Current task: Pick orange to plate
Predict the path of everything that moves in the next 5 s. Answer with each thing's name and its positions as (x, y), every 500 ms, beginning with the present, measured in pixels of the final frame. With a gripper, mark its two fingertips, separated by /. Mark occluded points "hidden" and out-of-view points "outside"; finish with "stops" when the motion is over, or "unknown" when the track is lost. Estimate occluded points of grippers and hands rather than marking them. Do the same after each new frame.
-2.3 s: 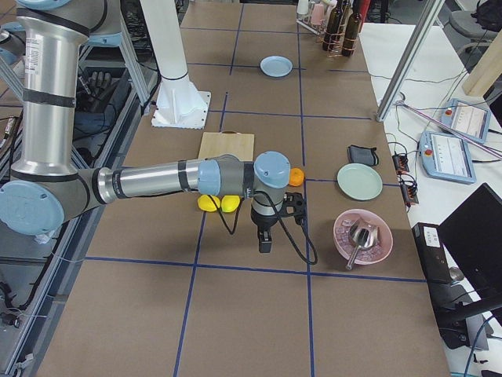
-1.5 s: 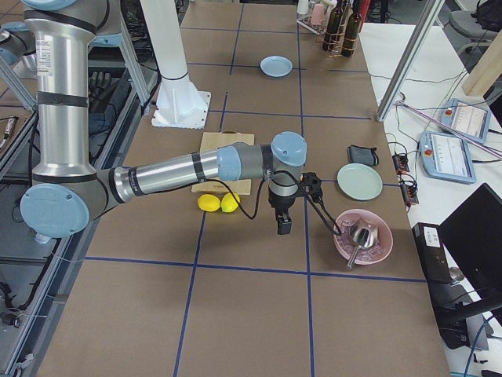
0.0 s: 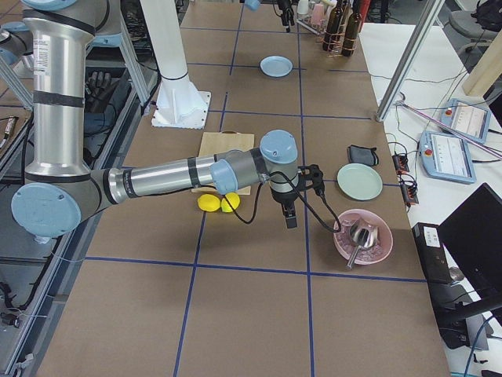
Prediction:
light blue plate: (276, 66) (276, 66) (276, 66) (276, 66) (275, 67) (279, 70) (286, 76) (283, 90) (279, 104) (277, 111) (277, 112)
robot's left gripper: (290, 30)/(287, 36) (281, 46)/(279, 53) (278, 52)/(276, 58) (275, 57)/(274, 61) (275, 60)/(274, 61) (276, 59)/(275, 60) (284, 66)/(284, 66) (282, 91)/(282, 91) (277, 102)/(277, 102) (277, 100)/(276, 103) (289, 70)/(285, 77)
robot's right gripper: (286, 200)/(291, 224) (285, 199)/(290, 224) (285, 199)/(290, 223) (285, 199)/(290, 223) (285, 200)/(289, 224) (285, 198)/(290, 223) (285, 198)/(289, 223) (283, 198)/(287, 223) (282, 198)/(286, 223) (282, 196)/(287, 221) (284, 182)/(291, 206)

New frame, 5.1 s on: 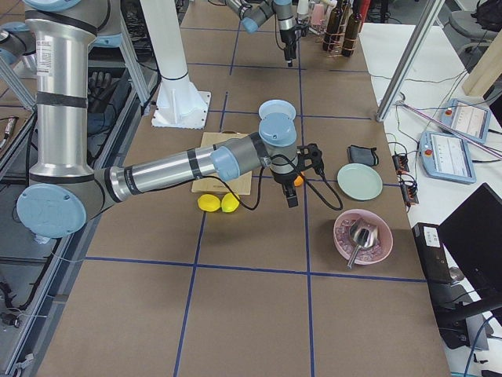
orange fruit: (295, 177) (295, 177) (295, 177) (295, 177) (295, 177) (295, 177) (295, 177) (295, 174) (295, 167) (290, 141) (285, 115)
robot's left gripper: (292, 62)/(289, 69) (309, 10)/(303, 18) outside outside/(274, 2) stops
robot's right gripper: (285, 179)/(292, 203) (287, 168)/(296, 191) (288, 163)/(297, 185) (287, 161)/(297, 181) (291, 164)/(300, 182) (294, 160)/(301, 177) (296, 164)/(302, 179) (292, 171)/(299, 185) (294, 165)/(300, 177) (296, 128)/(298, 138) (288, 109)/(289, 118)

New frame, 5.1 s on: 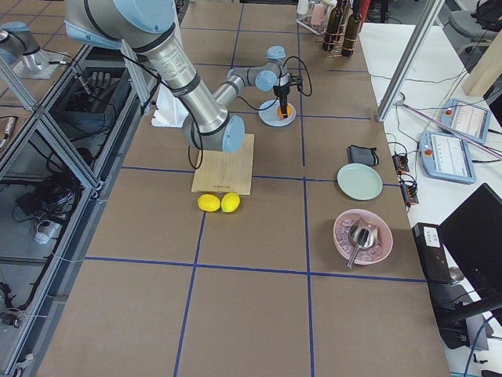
robot's right gripper: (286, 109)/(286, 118) (280, 110)/(280, 118) (279, 106)/(279, 116) (288, 95)/(289, 107) (309, 118)/(317, 132) (319, 171)/(333, 188) (296, 221)/(306, 245) (272, 251)/(275, 279) (261, 254)/(263, 282) (257, 255)/(259, 283) (255, 256)/(256, 284)

